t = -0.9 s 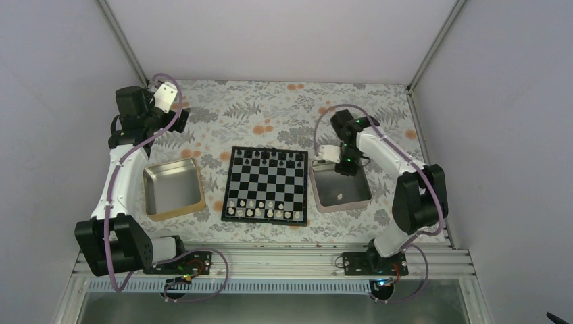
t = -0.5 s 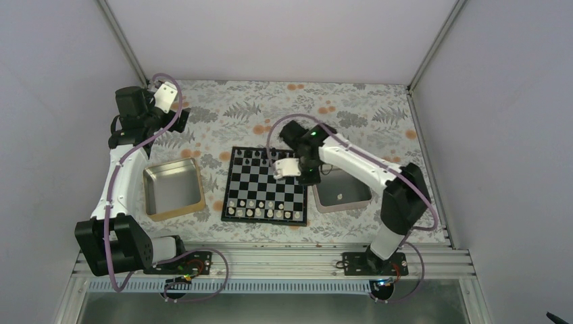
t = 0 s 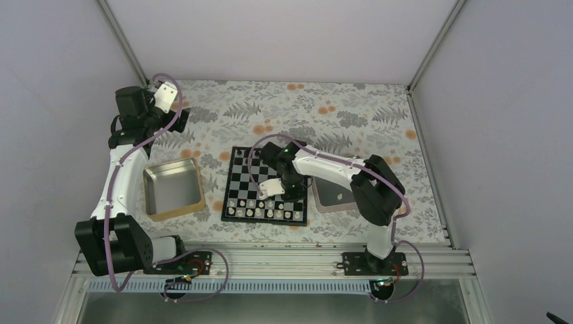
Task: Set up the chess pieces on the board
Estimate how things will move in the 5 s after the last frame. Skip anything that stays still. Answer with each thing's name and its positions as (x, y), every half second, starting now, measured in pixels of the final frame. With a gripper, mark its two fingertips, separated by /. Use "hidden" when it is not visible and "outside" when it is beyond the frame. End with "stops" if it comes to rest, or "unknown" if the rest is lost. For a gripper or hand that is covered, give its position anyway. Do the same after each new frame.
robot's right gripper: (289, 201)/(288, 199) (288, 206)/(288, 203) (290, 209)/(289, 203) (303, 193)/(301, 184) (340, 192)/(341, 183) (341, 195)/(343, 185) (340, 197)/(342, 187) (340, 198)/(341, 191) (341, 185)/(341, 183) (311, 181)/(310, 179) (298, 203)/(297, 200)

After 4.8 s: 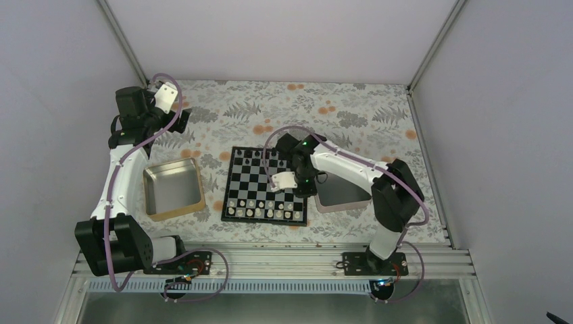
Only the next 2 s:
robot's right gripper: (300, 197)/(299, 194) (298, 208)/(298, 205) (298, 208)/(297, 205) (300, 208)/(299, 201) (328, 167)/(336, 139)

